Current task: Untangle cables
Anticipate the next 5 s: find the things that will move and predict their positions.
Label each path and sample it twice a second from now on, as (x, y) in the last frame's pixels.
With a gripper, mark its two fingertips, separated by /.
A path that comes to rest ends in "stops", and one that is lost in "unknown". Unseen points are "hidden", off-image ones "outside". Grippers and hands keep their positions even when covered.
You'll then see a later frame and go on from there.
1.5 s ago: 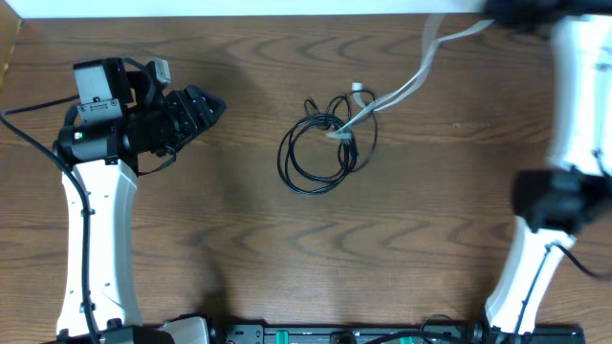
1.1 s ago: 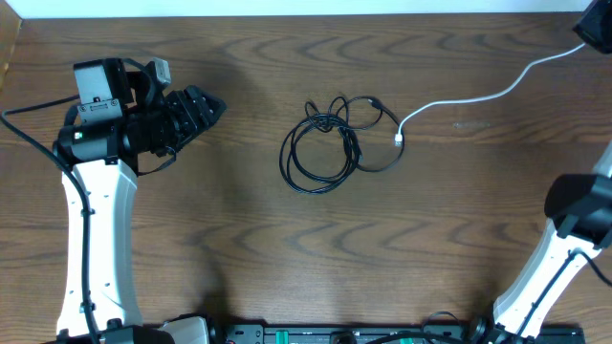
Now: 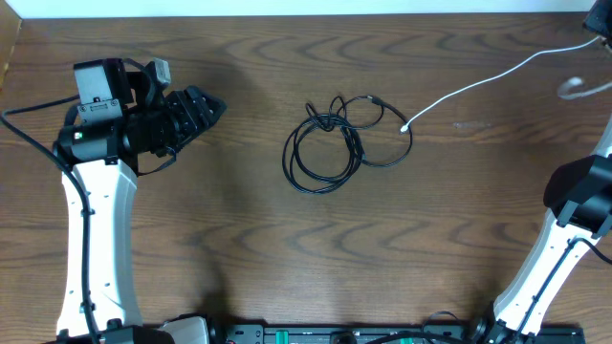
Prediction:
white cable: (521, 81) (521, 79) (521, 77) (509, 84) (494, 94) (495, 97) (505, 90) (508, 86) (508, 86) (507, 86) (539, 72)
robot's right gripper: outside (608, 17)/(608, 17) (594, 26)/(594, 26) (557, 35)/(606, 52) (434, 58)/(462, 64) (393, 95)/(402, 97) (460, 57)/(460, 57) outside (523, 32)/(552, 43) (477, 84)/(493, 87) (543, 60)/(543, 60)

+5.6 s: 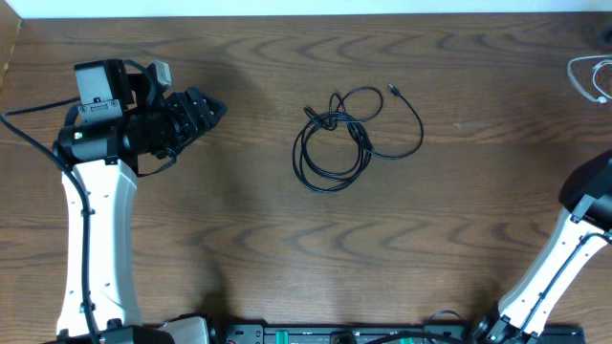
black cable bundle: (344, 140) (344, 140) (344, 140) (344, 140) (344, 140) (344, 140) (344, 140) (344, 140) (344, 140) (344, 140) (332, 118)
robot's left gripper: (200, 125)/(224, 107) (235, 127)/(264, 117) (287, 114)/(316, 107) (313, 123)/(335, 109) (309, 124)/(330, 112) (314, 119)/(340, 114) (300, 121)/(328, 113) (291, 128)/(318, 116) (292, 132)/(316, 121) (305, 125)/(308, 124) (310, 64)/(312, 63)
robot's right gripper: outside (517, 36)/(555, 56) (452, 43)/(491, 53) (450, 48)/(489, 57) (448, 55)/(486, 65) (443, 66)/(478, 75) (430, 66)/(466, 74) (429, 67)/(466, 75) (429, 68)/(466, 76) (429, 68)/(466, 76) (399, 74)/(432, 77)

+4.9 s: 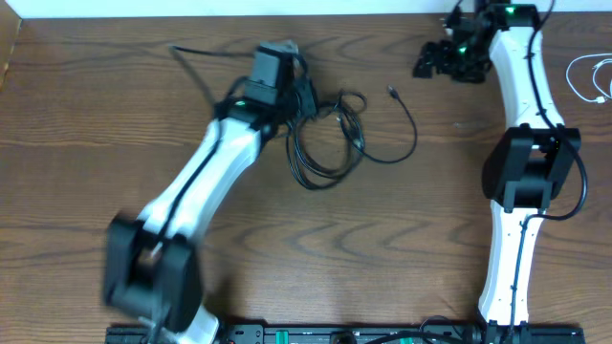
black cable bundle: (337, 137) (320, 96) (313, 114) (308, 102) (303, 90) (323, 114) (333, 127) stops
robot's left gripper: (309, 85)/(310, 84) (308, 56)/(309, 56) (294, 55)/(295, 54) (294, 55)/(295, 55) (254, 41)/(256, 40) (131, 36)/(133, 36) (206, 72)/(208, 72) (249, 88)/(251, 88) stops
robot's right gripper: (410, 73)/(444, 78) (381, 44)/(414, 40) (323, 71)/(355, 57) (324, 96)/(357, 90) (346, 112)/(372, 112) (406, 100)/(433, 103) (370, 96)/(395, 97) (344, 102)/(373, 98) (339, 101)/(368, 97) (338, 103)/(366, 100) (331, 108)/(359, 105)

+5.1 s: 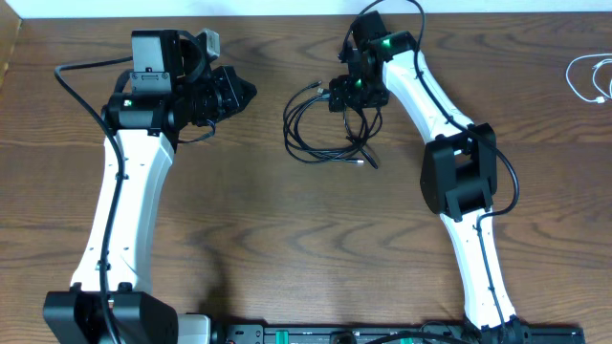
black cable bundle: (333, 127) (333, 127) (331, 128) (331, 124) (337, 110) (343, 101) (350, 99) (355, 93) (352, 93) stops
robot's left gripper: (253, 90)/(254, 89) (260, 92)/(262, 91) (256, 94)/(264, 91) (254, 99)/(265, 94) (265, 98)/(286, 91) (291, 90)/(319, 86) (322, 104)/(348, 101) (335, 139)/(359, 146) (348, 120)/(372, 128) (346, 112)/(365, 116) (323, 125)/(325, 125)
robot's right gripper: (331, 108)/(358, 105) (329, 105)/(356, 102) (329, 105)/(354, 104) (339, 108)/(340, 108) (347, 64)/(347, 64) (352, 46)/(352, 46) (356, 47)/(356, 47) (362, 45)/(362, 45) (362, 45)/(362, 45) (362, 45)/(362, 45) (421, 33)/(421, 33)

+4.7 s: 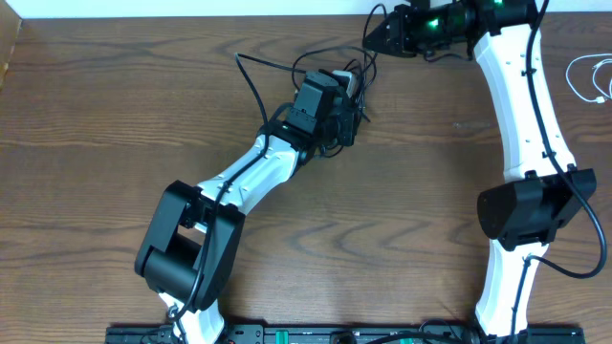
black cable bundle: (344, 94) (355, 98) (360, 106) (343, 128) (325, 151) (322, 152) (320, 153) (320, 153) (319, 149) (321, 141) (320, 133)
robot's left gripper: (353, 119)/(354, 119) (316, 114)/(318, 115) (254, 104)/(255, 104) (169, 104)/(170, 103) (211, 116)/(213, 116) (201, 129)/(217, 125) (244, 123)/(269, 120) (306, 116)/(329, 120) (311, 130)/(325, 132) (323, 112)/(325, 112) (320, 75)/(321, 75)
robot's right gripper: (367, 44)/(367, 44) (461, 32)/(461, 32) (499, 60)/(499, 60) (496, 90)/(496, 90) (431, 76)/(468, 81) (361, 88)/(394, 85) (347, 107)/(377, 104) (379, 87)/(408, 89) (377, 87)/(405, 89) (365, 88)/(396, 88) (352, 79)/(376, 84)

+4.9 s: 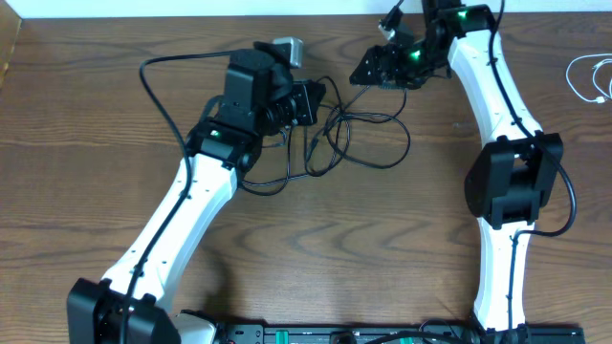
black cable bundle: (321, 135) (317, 130) (310, 128) (303, 134) (302, 138) (301, 140) (301, 140) (301, 140) (301, 141) (301, 141) (301, 147)
robot's left gripper: (322, 87)/(323, 87) (318, 37)/(319, 38) (288, 39)/(289, 40) (288, 45)/(290, 46) (290, 49)/(291, 49) (290, 52)/(292, 53) (290, 52)/(292, 53) (290, 53)/(291, 53) (289, 55)/(291, 55) (288, 56)/(289, 56) (290, 64)/(291, 64)
robot's right gripper: (352, 80)/(377, 84) (342, 90)/(369, 91) (347, 94)/(362, 95) (335, 101)/(357, 99) (337, 94)/(362, 94) (326, 96)/(350, 94) (307, 99)/(333, 96) (318, 100)/(330, 100) (326, 104)/(326, 104) (339, 101)/(339, 101) (345, 101)/(345, 101)

